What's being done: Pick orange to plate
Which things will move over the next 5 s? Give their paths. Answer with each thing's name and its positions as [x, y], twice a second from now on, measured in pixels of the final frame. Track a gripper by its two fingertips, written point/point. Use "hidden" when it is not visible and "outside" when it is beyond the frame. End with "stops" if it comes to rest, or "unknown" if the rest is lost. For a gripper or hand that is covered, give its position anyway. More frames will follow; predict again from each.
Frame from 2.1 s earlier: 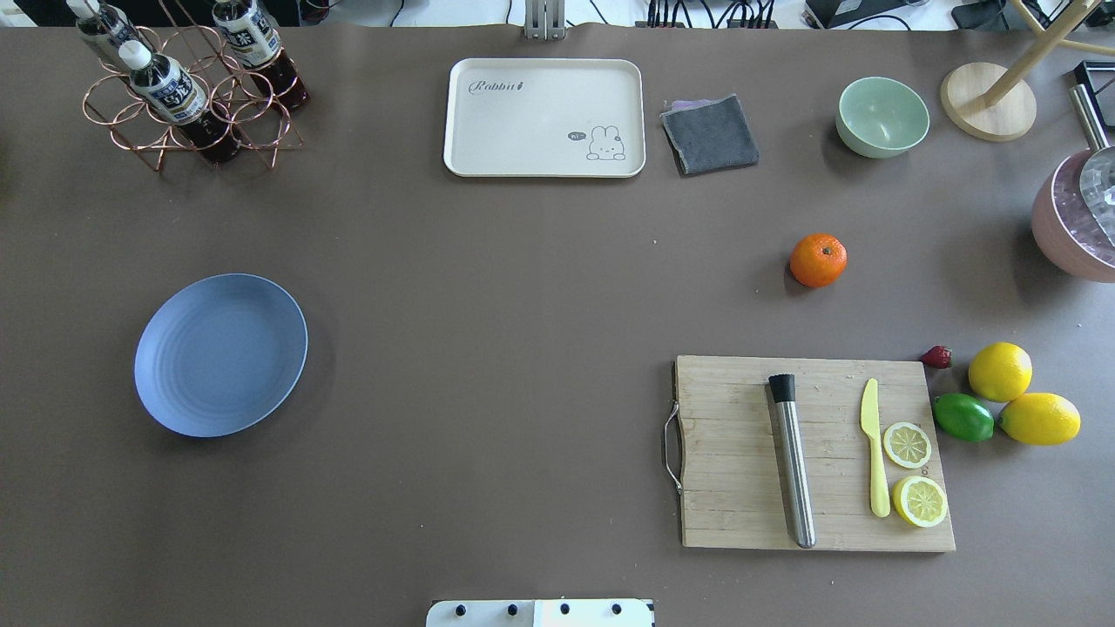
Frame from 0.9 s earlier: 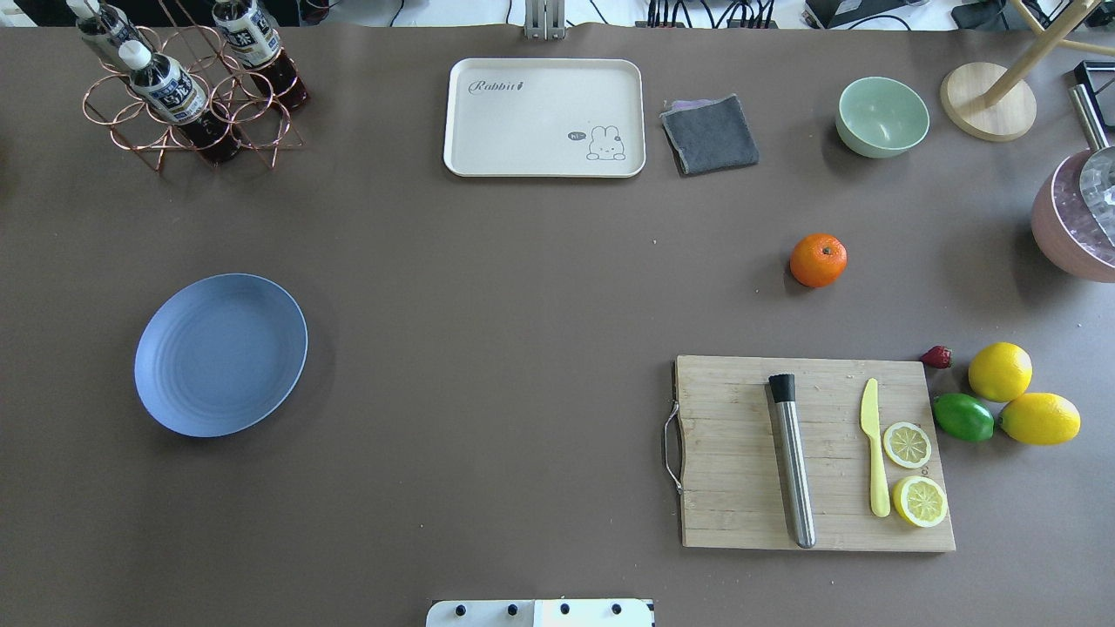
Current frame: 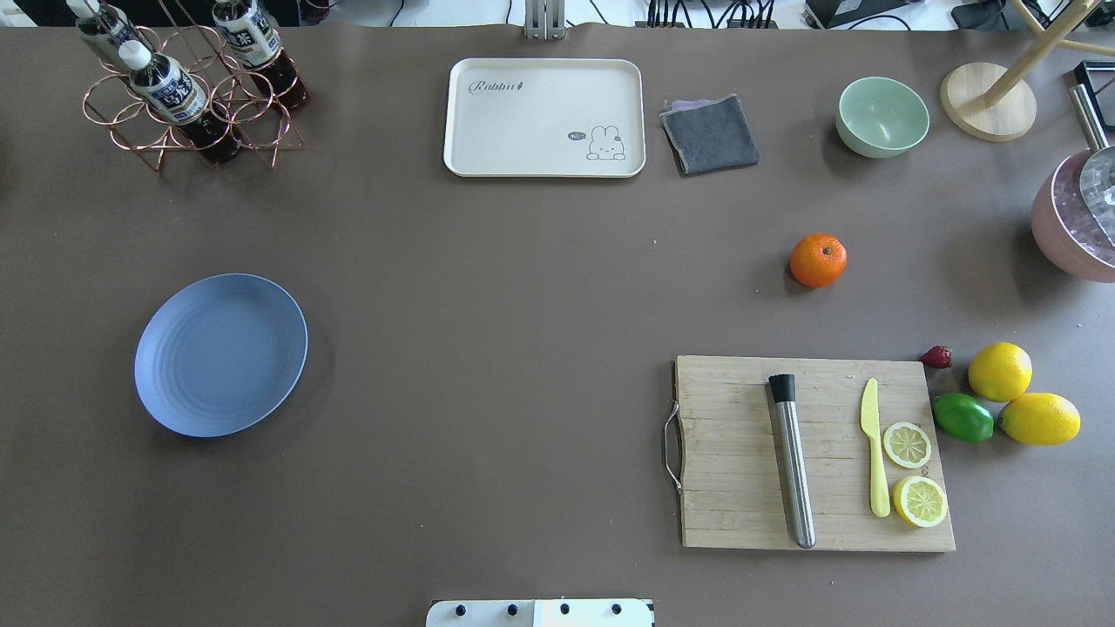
blue plate: [221, 355] [221, 355] [221, 355] [221, 355] [221, 355] [221, 355] [221, 355] [224, 355] [246, 330] [353, 304] [495, 279]
robot's left gripper: outside outside outside [32, 256]/[83, 268] [97, 305]/[143, 316] [125, 330]/[159, 342] [135, 339]/[167, 350] [149, 346]/[166, 352] [165, 324]/[166, 325] [275, 252]/[277, 252] [414, 270]/[416, 270]
robot's right gripper: outside outside outside [1110, 232]/outside [1101, 232]/outside stops

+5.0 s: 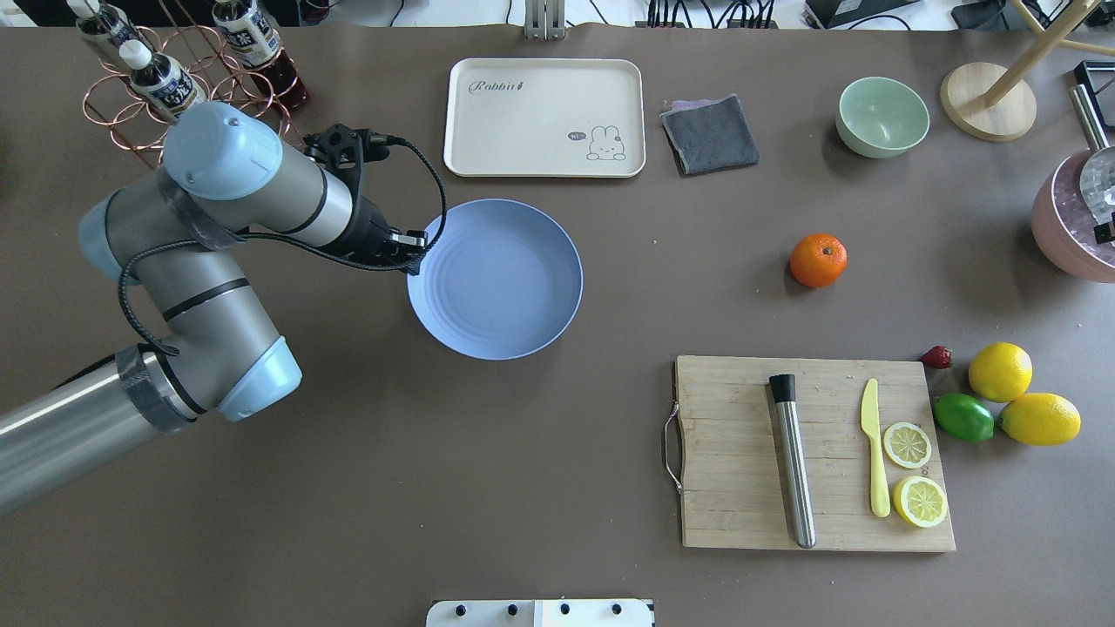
blue plate: [495, 279] [534, 295] stops
orange: [819, 260] [819, 260] [819, 260] [819, 260] [819, 260] [819, 260] [817, 260] [806, 257] [756, 237] [611, 265] [544, 289]
robot's left gripper: [414, 270]/[416, 270] [462, 288]/[464, 288] [395, 265]/[439, 267] [197, 218]/[254, 229] outside outside outside stops
robot's right gripper: [1101, 235]/outside [1099, 234]/outside [1054, 215]/outside [879, 199]/[942, 201] [803, 211]/[864, 212] [790, 236]/[849, 234] [783, 257]/[842, 254] [782, 259]/[835, 256] [728, 233]/[776, 238] [583, 256]/[633, 269] [518, 279]/[566, 293]

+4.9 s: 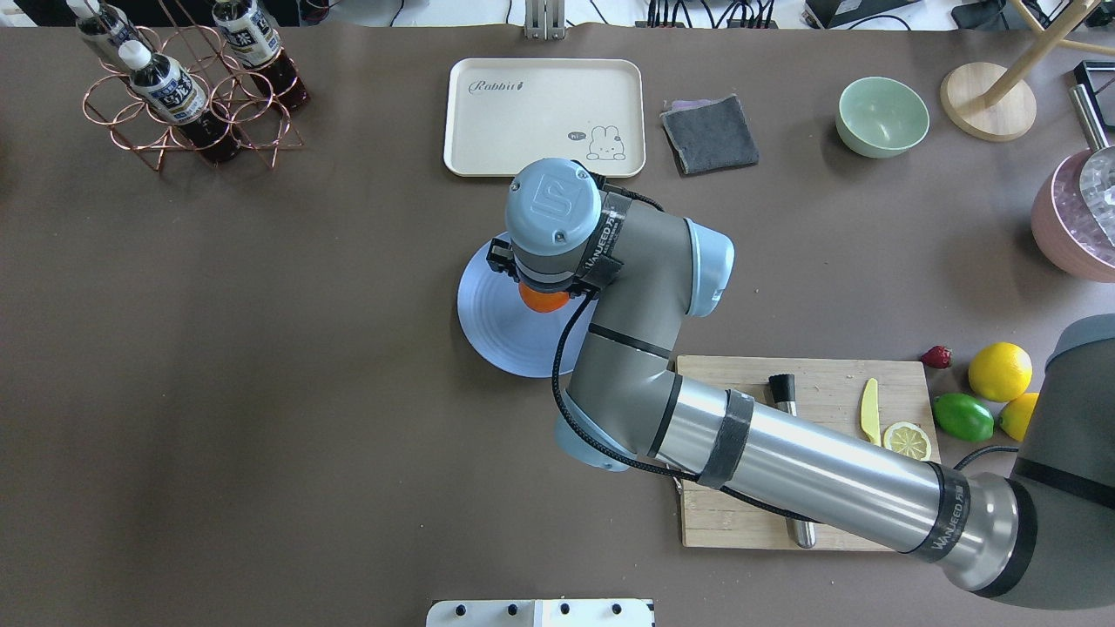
robot's right gripper: [524, 275]/[573, 289] [517, 289]/[565, 301] [519, 291]/[570, 303] [551, 224]/[614, 236] [741, 142]/[808, 142] [1001, 160]/[1069, 142] outside outside outside stops

